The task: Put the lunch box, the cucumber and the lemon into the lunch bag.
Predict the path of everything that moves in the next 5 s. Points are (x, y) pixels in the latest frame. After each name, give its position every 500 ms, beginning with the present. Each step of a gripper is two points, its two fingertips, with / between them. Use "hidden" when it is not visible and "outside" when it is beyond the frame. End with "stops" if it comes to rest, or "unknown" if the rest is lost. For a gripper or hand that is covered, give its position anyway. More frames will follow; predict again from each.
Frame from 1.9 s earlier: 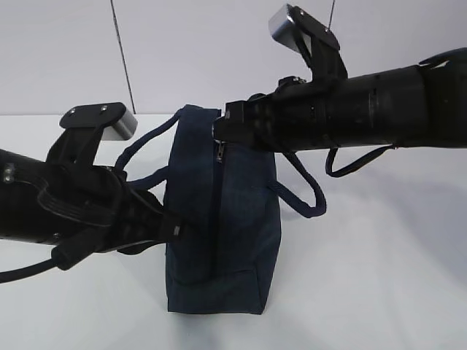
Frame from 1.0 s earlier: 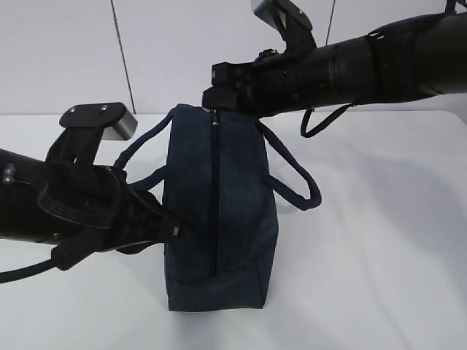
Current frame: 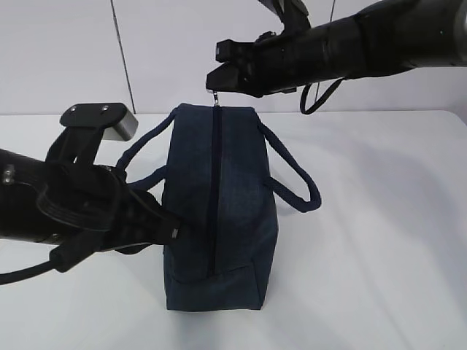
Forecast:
dark blue lunch bag: (219, 208) (219, 208) (218, 208) (218, 208) (218, 208) (217, 208) (217, 208) (217, 209) (217, 209) (217, 210) (213, 215)
robot's right gripper: (223, 81)/(223, 81) (222, 82)/(222, 82) (223, 87)/(223, 87) (229, 91)/(229, 91) (233, 100)/(233, 100) (228, 109)/(228, 109) (235, 121)/(235, 121) (236, 140)/(237, 140) (235, 139)/(235, 140) (228, 96)/(241, 101) (239, 43)/(255, 48)

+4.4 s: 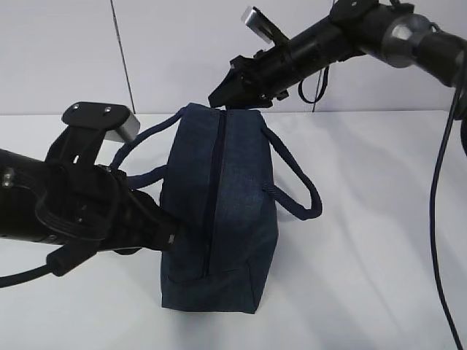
dark blue lunch bag: (217, 209) (213, 214) (209, 220) (205, 225) (193, 226) stops
robot's left gripper: (195, 235)/(195, 235) (193, 235)/(194, 235) (194, 244)/(194, 244) (171, 251)/(173, 253) (130, 220)/(152, 246) (76, 155)/(107, 180) (21, 85)/(56, 106) outside outside outside outside
robot's right gripper: (225, 103)/(238, 108) (237, 46)/(253, 51) (246, 39)/(263, 42) outside outside outside outside outside outside outside outside

